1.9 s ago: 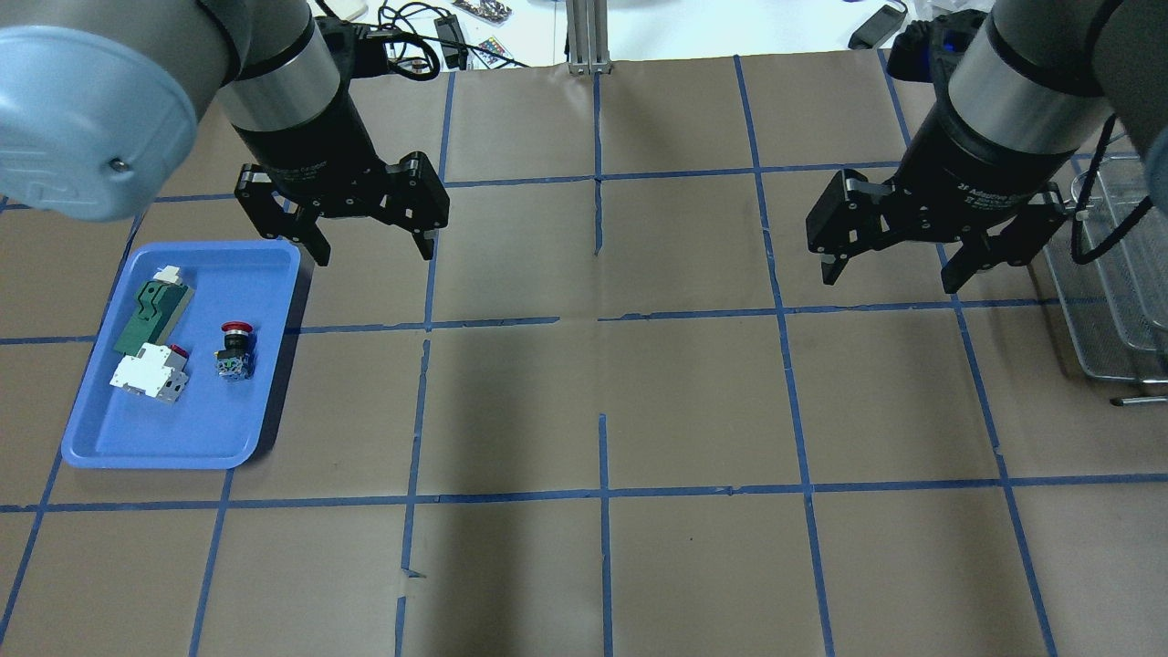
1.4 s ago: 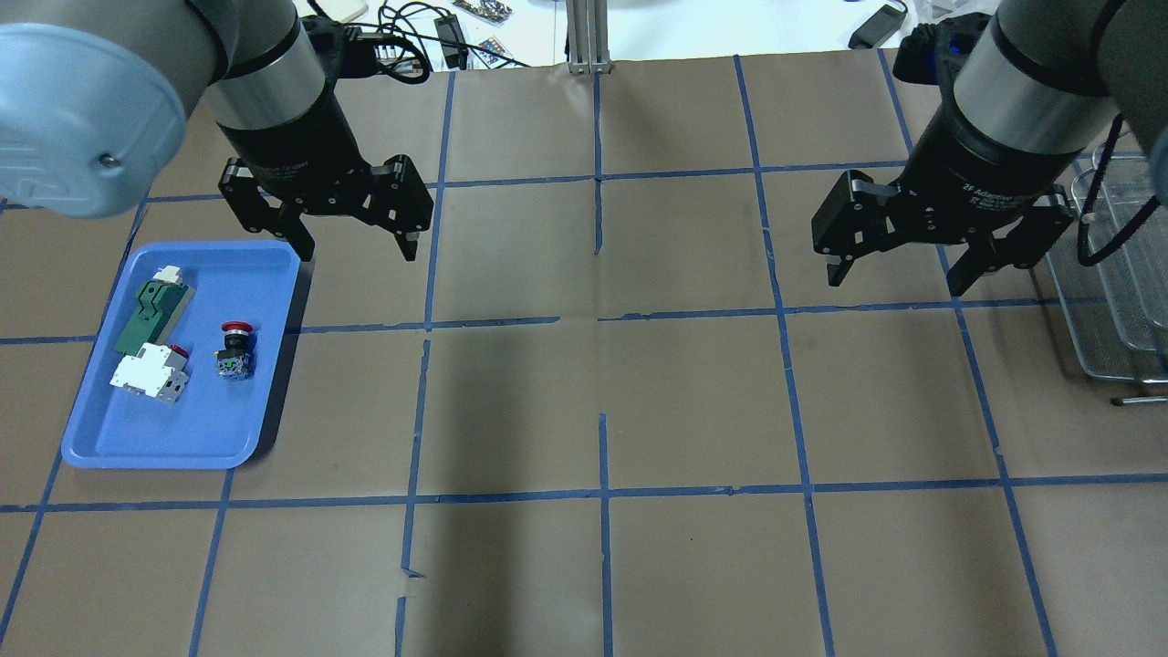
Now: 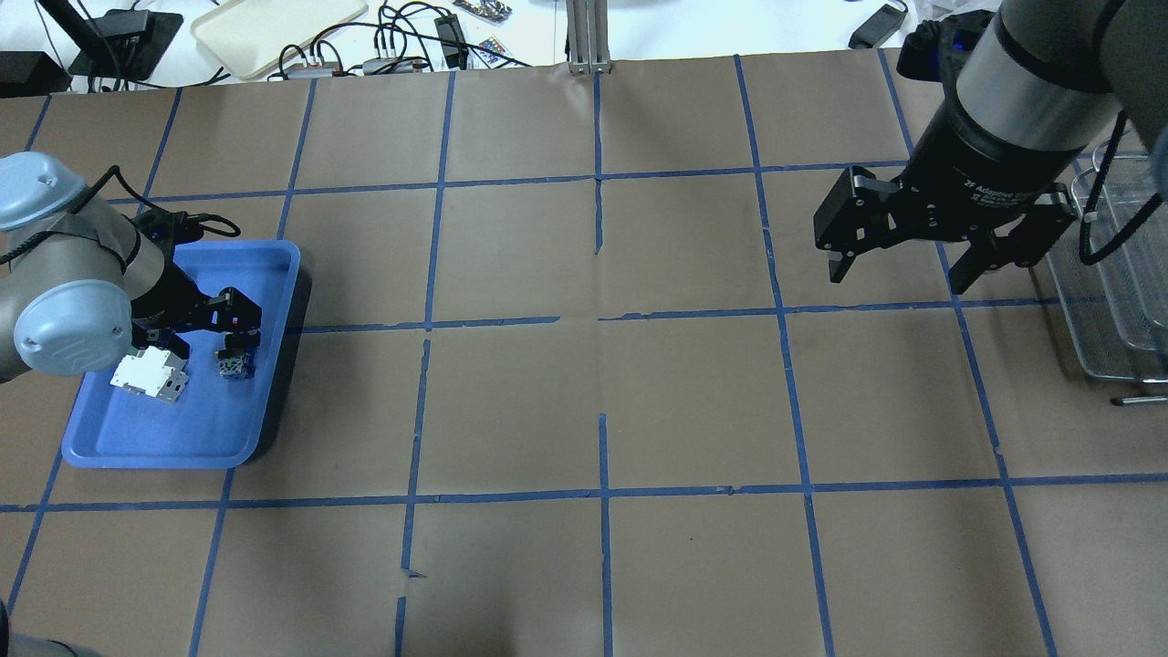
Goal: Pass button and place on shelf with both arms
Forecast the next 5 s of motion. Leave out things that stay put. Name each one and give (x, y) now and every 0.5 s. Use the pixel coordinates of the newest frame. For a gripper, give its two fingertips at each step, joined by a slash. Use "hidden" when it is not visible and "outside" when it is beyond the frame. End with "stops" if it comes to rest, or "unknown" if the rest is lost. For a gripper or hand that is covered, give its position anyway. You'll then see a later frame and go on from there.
red-capped push button: (235, 350) (235, 350) (235, 350) (234, 347) (250, 313) (322, 267) (434, 221) (554, 193) (671, 188) (706, 173) (736, 156)
robot's left gripper: (191, 354)/(256, 342) (196, 362)/(256, 352) (207, 382)/(257, 373) (222, 383)/(248, 378) (228, 355)/(254, 354) (278, 289)/(299, 301) (396, 239)/(409, 260) (526, 209)/(535, 235) (637, 200)/(643, 232) (690, 172)/(696, 207) (700, 164)/(706, 199)
robot's right gripper: (839, 274)/(950, 285) (860, 267)/(971, 281) (872, 265)/(982, 282) (871, 263)/(981, 279) (869, 259)/(979, 277) (878, 217)/(982, 243) (832, 167)/(910, 224) (795, 112)/(843, 194) (769, 84)/(795, 175) (766, 100)/(789, 193) (767, 106)/(791, 200)

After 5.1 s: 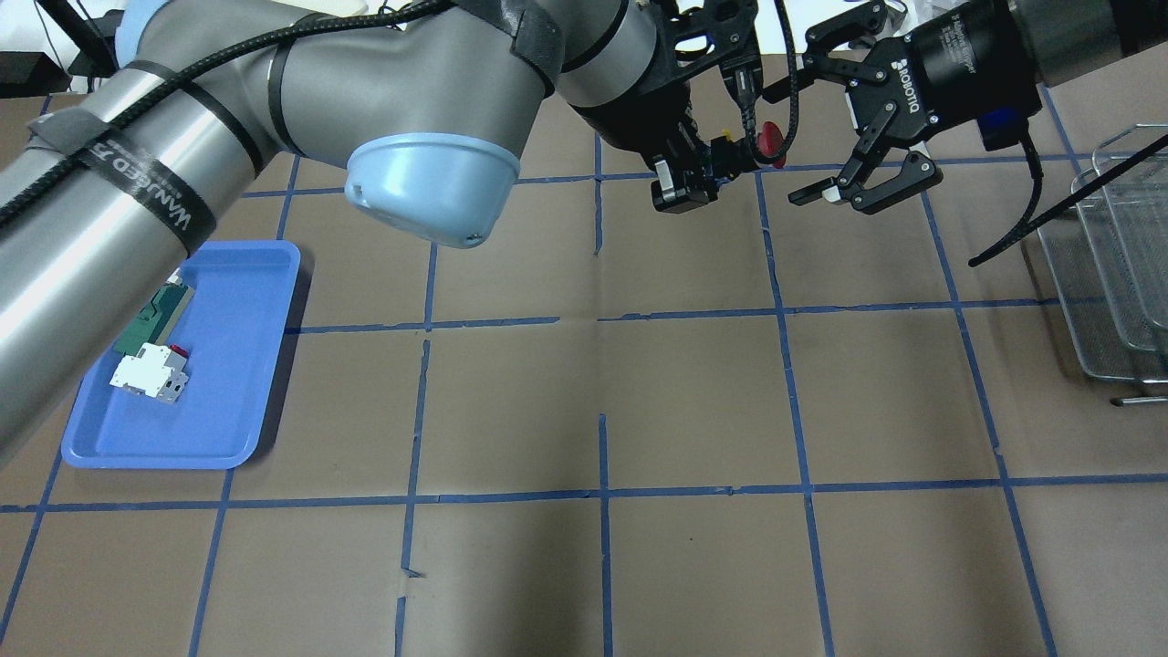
red-capped push button: (745, 152) (748, 148) (746, 148) (745, 148) (744, 148) (743, 150) (741, 151) (757, 155) (911, 187) (1051, 197) hidden
robot's left gripper: (701, 162)/(708, 197) (703, 162)/(710, 198) (700, 161)/(707, 196) (699, 162)/(706, 197) (698, 161)/(705, 196) (697, 161)/(704, 195) (691, 147)/(702, 199) (644, 116)/(666, 200) (479, 123)/(521, 189) (383, 175)/(454, 209) (297, 184)/(390, 191)
robot's right gripper: (766, 98)/(790, 193) (764, 78)/(785, 175) (756, 97)/(778, 192) (745, 109)/(768, 202) (739, 123)/(758, 198) (737, 142)/(747, 184) (738, 140)/(748, 181) (766, 140)/(777, 178) (909, 177)/(932, 206) (1111, 188)/(1150, 201) outside

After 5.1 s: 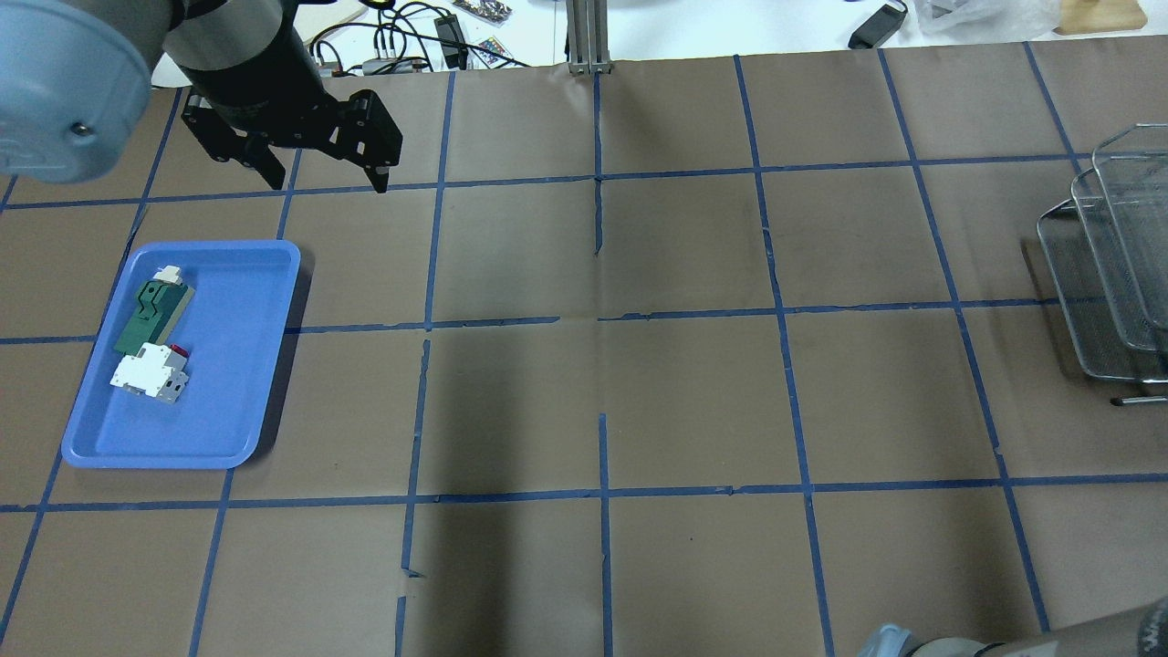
robot's right gripper: outside outside outside outside (1166, 179)/outside (959, 248)/(1060, 241) (875, 315)/(975, 299) (864, 274)/(968, 264) (828, 288)/(932, 282) (841, 283)/(946, 279) (849, 280)/(954, 277)

